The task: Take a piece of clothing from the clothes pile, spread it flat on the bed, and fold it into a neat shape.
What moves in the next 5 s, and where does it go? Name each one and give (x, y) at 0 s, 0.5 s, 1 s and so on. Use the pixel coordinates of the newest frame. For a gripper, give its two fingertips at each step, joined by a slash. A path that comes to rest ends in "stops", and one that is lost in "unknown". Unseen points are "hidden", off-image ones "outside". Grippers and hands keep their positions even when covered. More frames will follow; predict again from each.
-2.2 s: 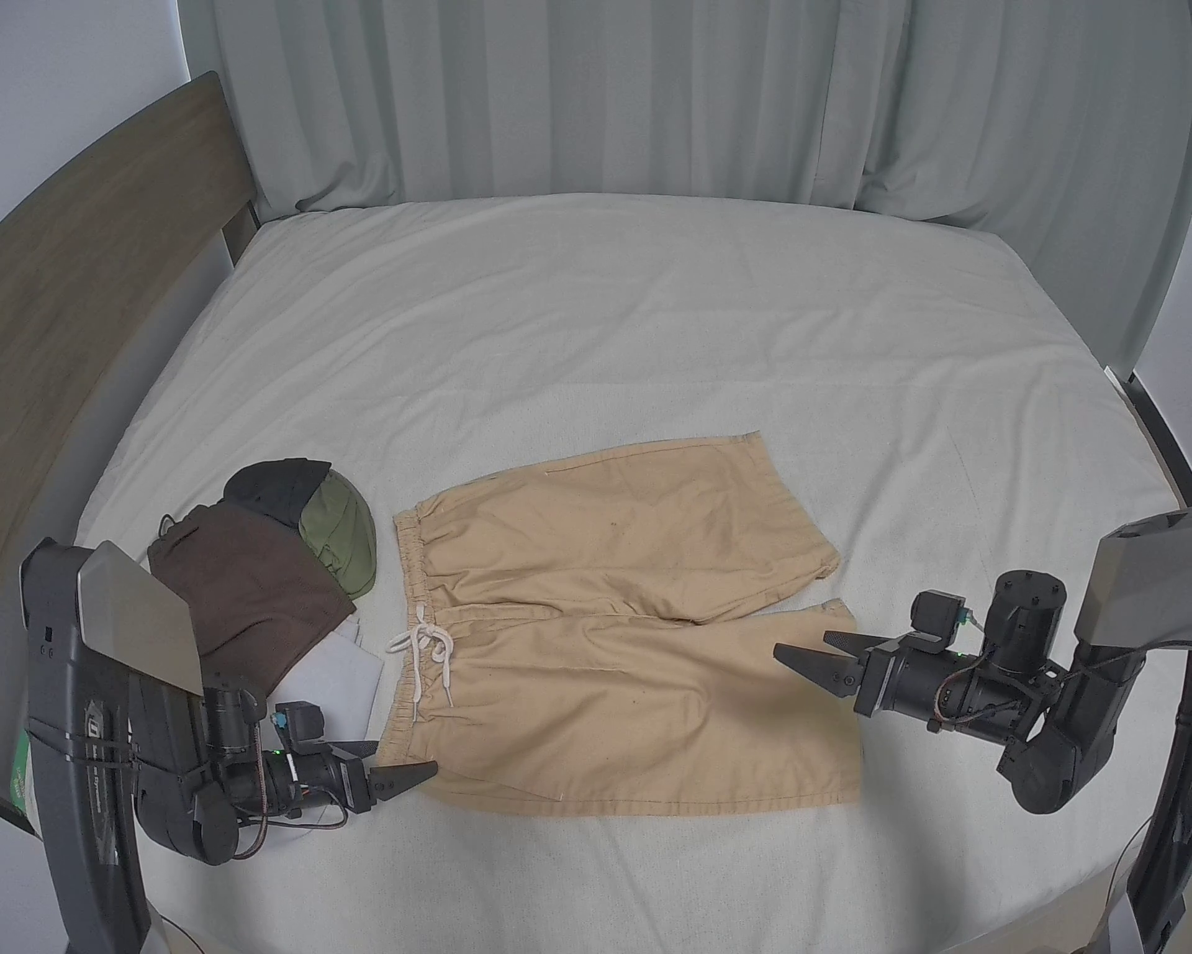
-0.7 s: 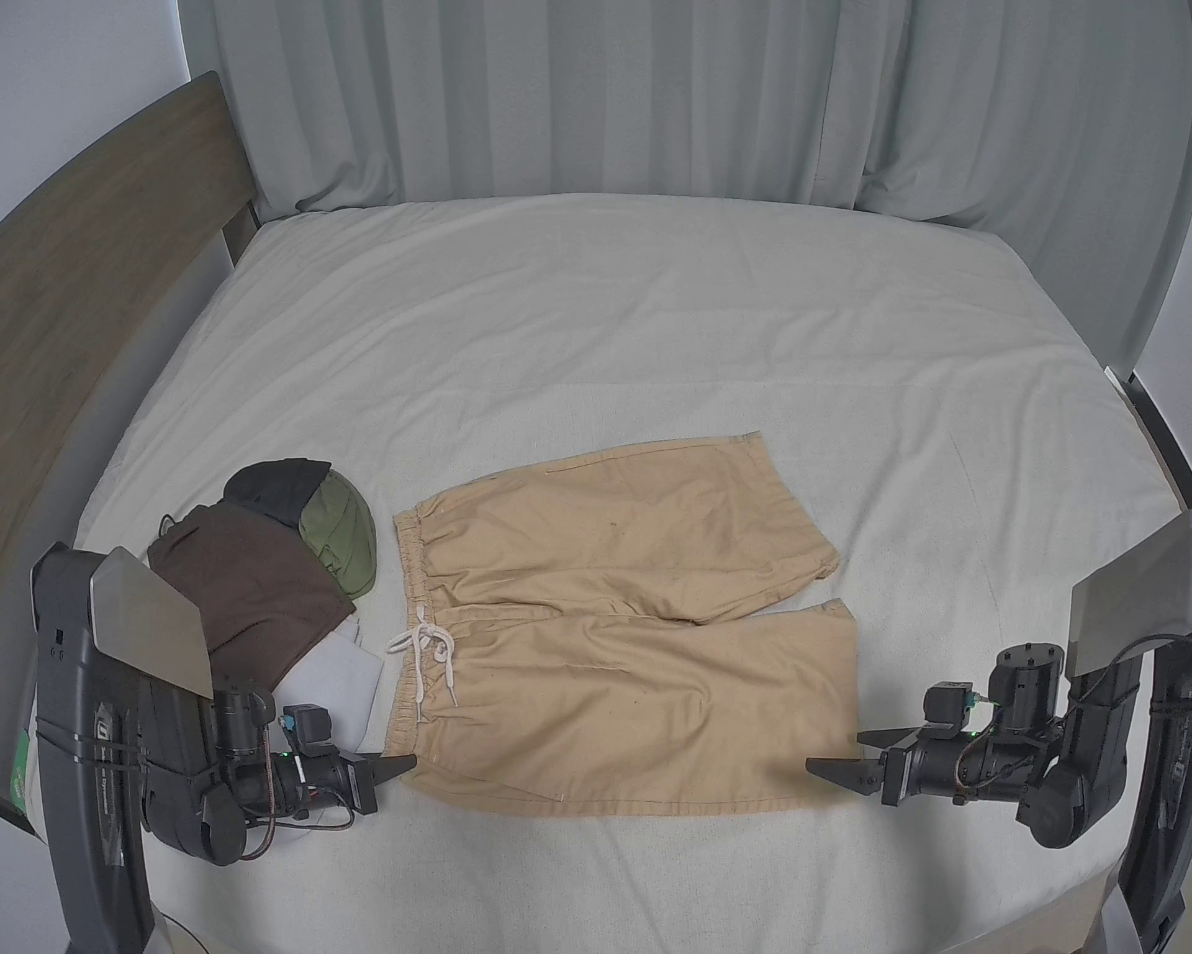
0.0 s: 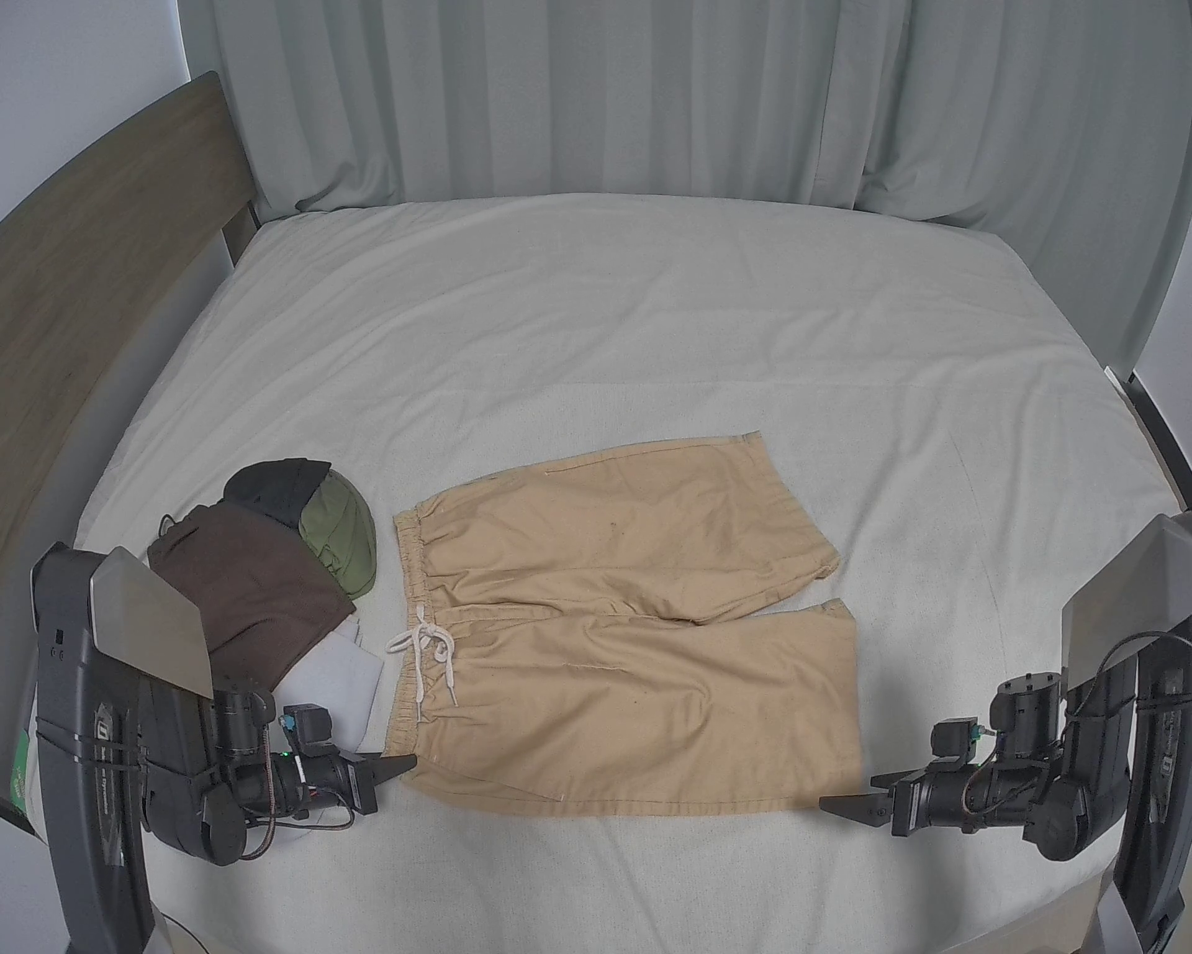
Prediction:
tan drawstring shorts: (624, 637) (624, 637) (624, 637) (624, 638) (624, 651) (623, 669) (621, 678) (619, 678) (617, 678) (615, 673) (614, 664)
robot's left gripper: (412, 761)/(416, 762) (412, 761)/(416, 762) (412, 760)/(416, 762) (412, 762)/(416, 764) (405, 790)/(409, 792) (398, 817)/(402, 819) (399, 843)/(403, 846) (398, 853)/(402, 856) (410, 834)/(413, 837) (412, 789)/(416, 792) (411, 778)/(415, 780)
robot's right gripper: (823, 799)/(873, 778) (810, 794)/(860, 778) (826, 784)/(840, 780) (833, 784)/(836, 783) (842, 795)/(845, 794) (850, 816)/(853, 814) (851, 830)/(854, 828) (854, 828)/(857, 826) (845, 793)/(847, 792) (842, 766)/(844, 764) (843, 748)/(845, 746)

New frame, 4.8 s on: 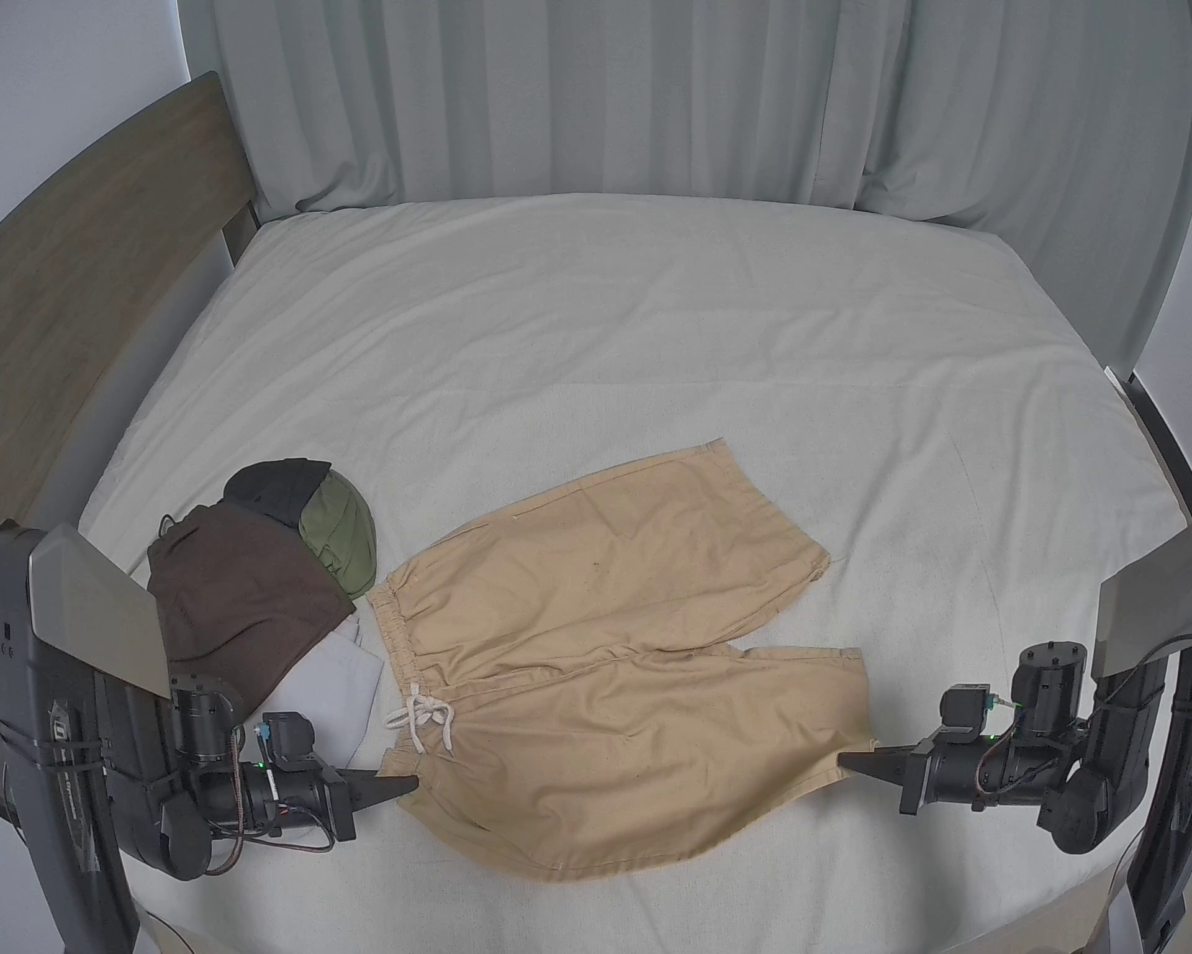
tan drawstring shorts: (615, 669) (613, 658) (612, 650) (611, 642) (611, 635) (611, 628) (614, 613) (616, 599) (620, 586) stops
robot's left gripper: (412, 782)/(415, 784) (408, 761)/(412, 763) (408, 750)/(412, 752) (405, 732)/(409, 734) (400, 715)/(404, 716) (396, 699)/(400, 700) (392, 687)/(396, 688) (386, 670)/(391, 671) (381, 647)/(385, 648) (378, 635)/(382, 635) (378, 630)/(383, 630)
robot's right gripper: (842, 756)/(844, 754) (842, 720)/(844, 718) (842, 699)/(844, 698) (848, 664)/(850, 663) (845, 646)/(848, 645) (843, 640)/(845, 639) (839, 583)/(841, 582) (833, 525)/(835, 525) (826, 485)/(829, 484) (807, 455)/(810, 454) (788, 435)/(791, 435)

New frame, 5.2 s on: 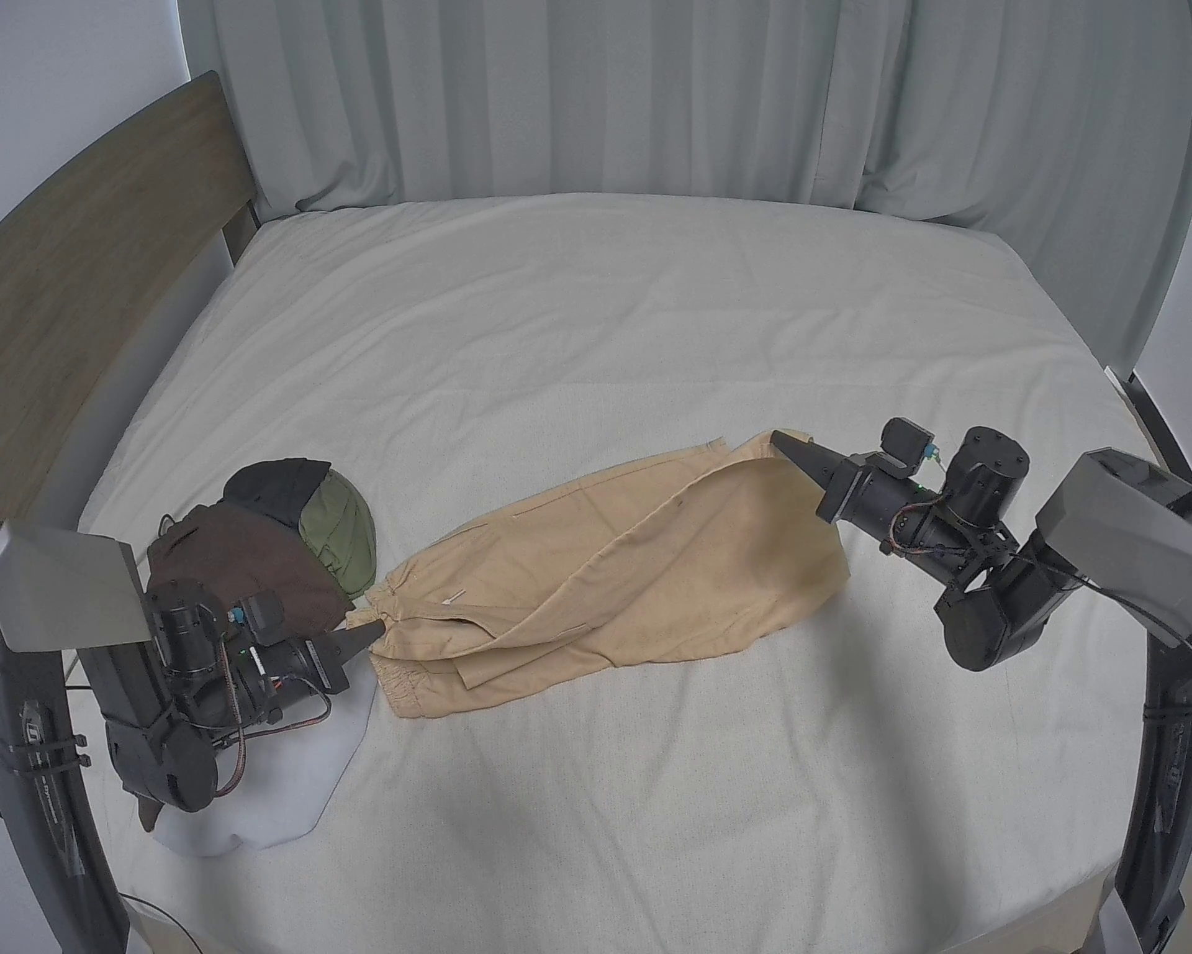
robot's left gripper: (378, 628)/(382, 628) (376, 614)/(380, 613) (378, 610)/(381, 608) (355, 612)/(400, 592) (337, 588)/(382, 562) (337, 555)/(381, 526) (352, 536)/(398, 510) (368, 518)/(415, 497) (365, 512)/(421, 511) (369, 551)/(441, 596) (375, 570)/(446, 616)
robot's right gripper: (776, 434)/(778, 434) (759, 434)/(762, 433) (753, 435)/(756, 435) (727, 446)/(771, 446) (717, 485)/(765, 479) (688, 514)/(740, 506) (673, 536)/(726, 523) (676, 573)/(729, 555) (682, 605)/(736, 584) (700, 635)/(754, 619) (705, 647)/(759, 642)

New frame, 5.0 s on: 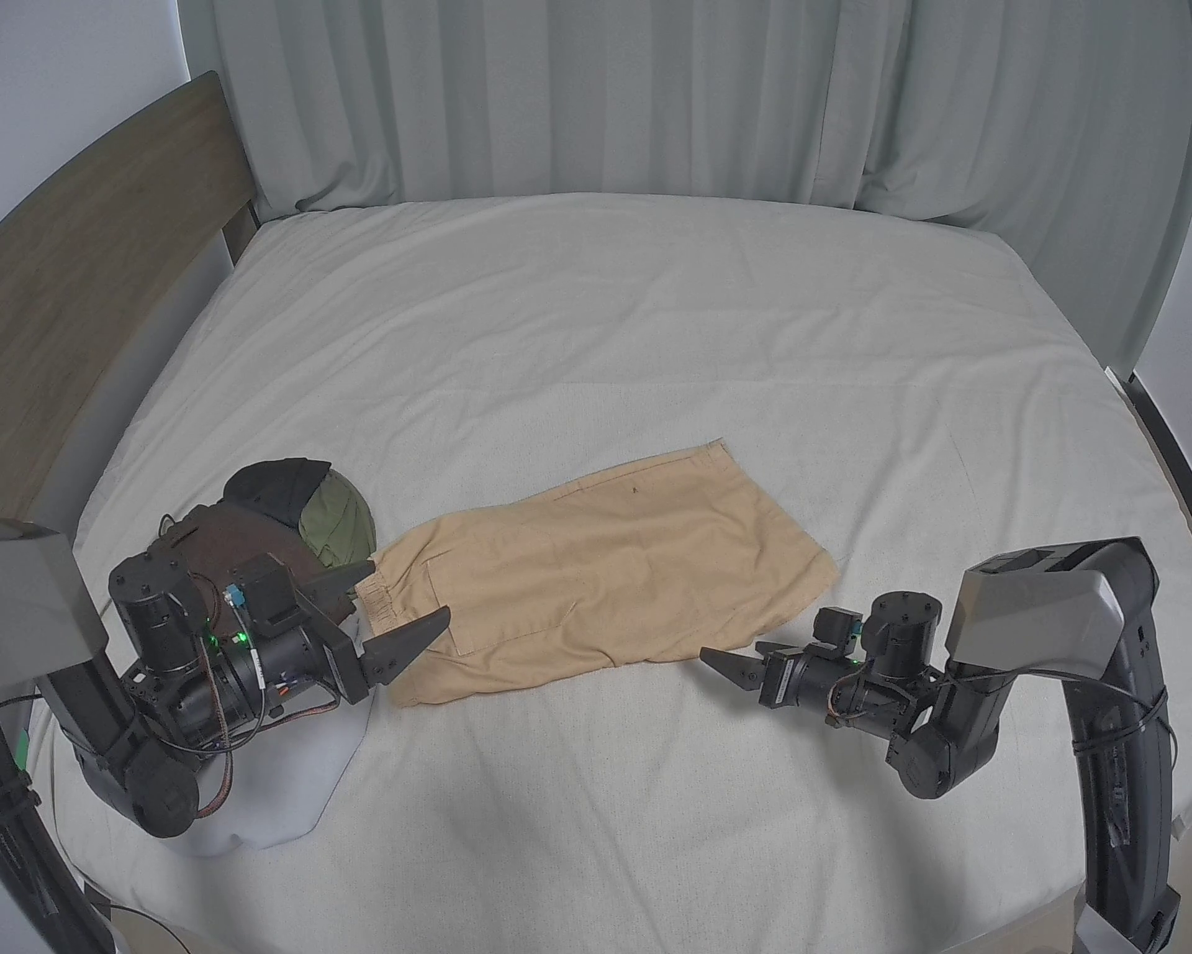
tan drawstring shorts: (602, 578) (602, 578) (602, 578) (602, 578) (608, 584) (619, 599) (635, 630) (650, 661) (656, 673) stops
robot's right gripper: (705, 647)/(759, 642) (681, 629)/(734, 637) (657, 618)/(710, 629) (684, 627)/(688, 627) (696, 631)/(700, 632) (710, 652)/(714, 653) (728, 689)/(732, 690) (757, 741)/(761, 741) (746, 751)/(775, 754) (707, 810)/(773, 802) (705, 750)/(766, 738)

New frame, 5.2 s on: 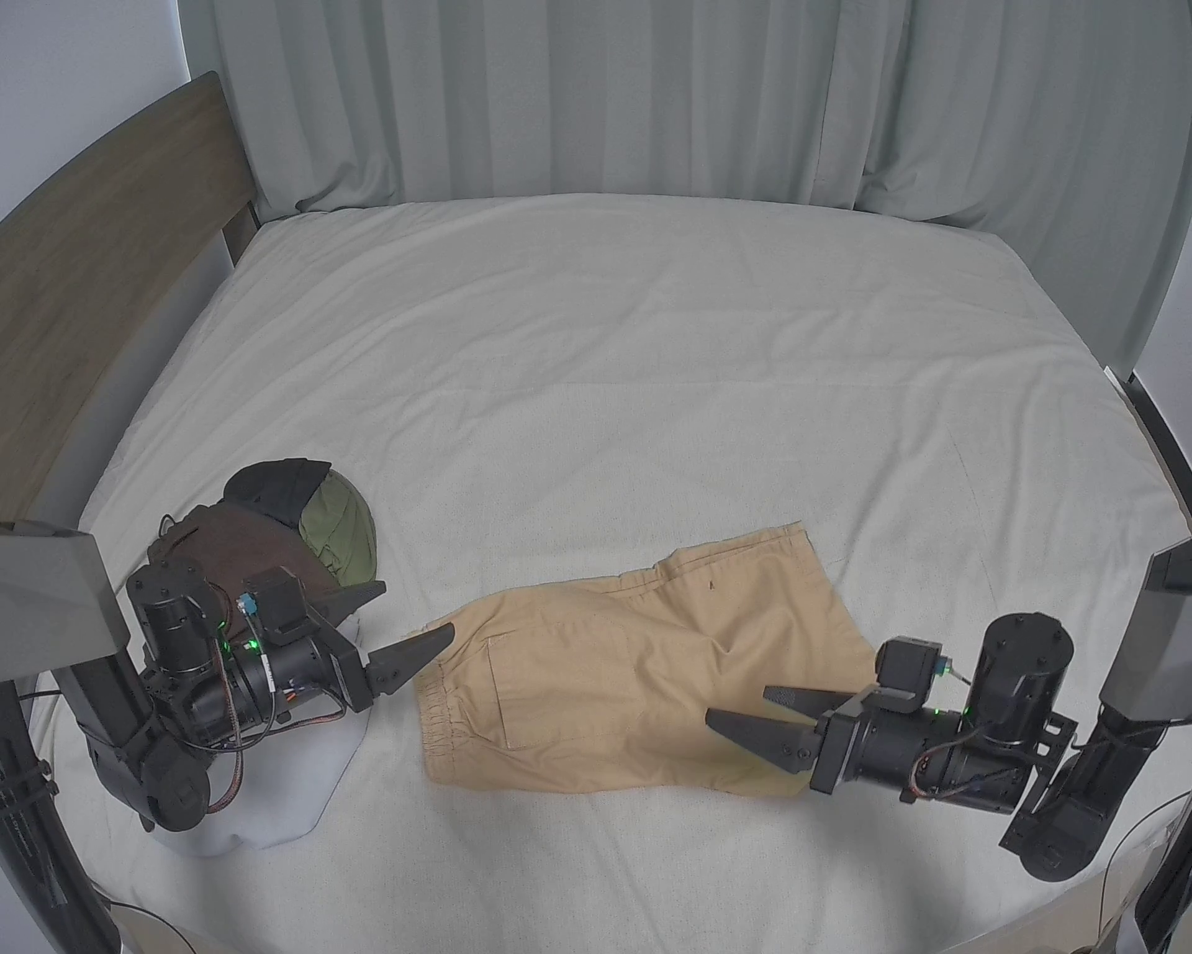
robot's left gripper: (385, 589)/(451, 632) (391, 604)/(456, 647) (394, 624)/(456, 655) (403, 657)/(463, 683) (408, 690)/(466, 711) (417, 706)/(473, 717) (423, 710)/(479, 704) (445, 714)/(500, 703) (453, 721)/(508, 711) (473, 717)/(479, 716) (467, 711)/(474, 710)
robot's right gripper: (711, 710)/(767, 686) (760, 623)/(812, 602) (766, 618)/(818, 597) (766, 621)/(818, 601) (762, 631)/(815, 610) (759, 644)/(812, 623) (759, 646)/(812, 625) (758, 648)/(811, 627) (757, 651)/(811, 630) stops

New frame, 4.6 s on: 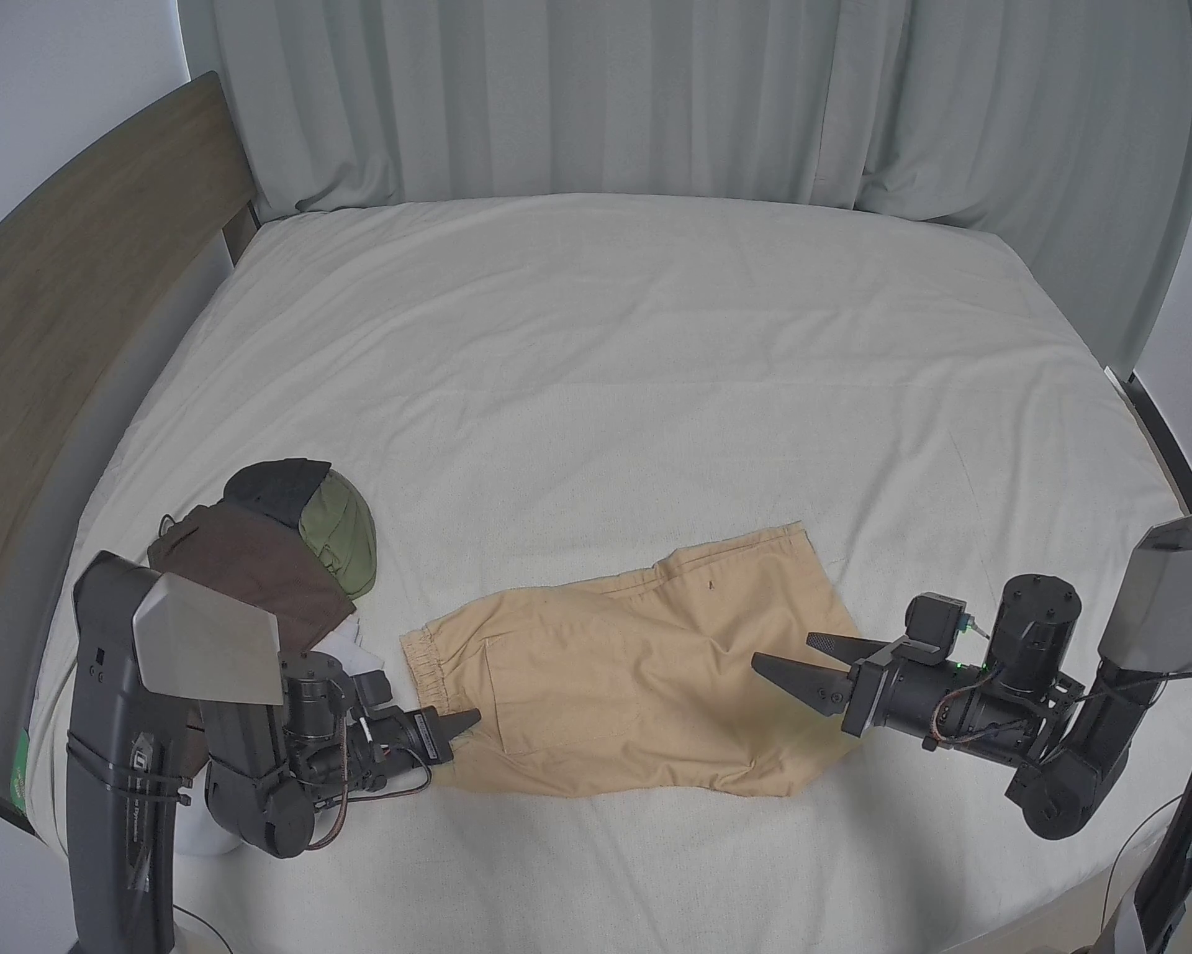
tan drawstring shorts: (656, 676) (643, 678) (621, 680) (608, 680) (596, 680) (587, 683) (589, 685) (596, 687) (608, 687) (629, 683) (650, 677)
robot's left gripper: (472, 717)/(479, 716) (467, 713)/(473, 711) (428, 701)/(432, 700) (423, 697)/(427, 696) (402, 687)/(406, 686) (383, 681)/(387, 680) (399, 685)/(404, 686) (407, 679)/(411, 679) (447, 684)/(452, 685) (488, 658)/(494, 658) (547, 626)/(552, 624)

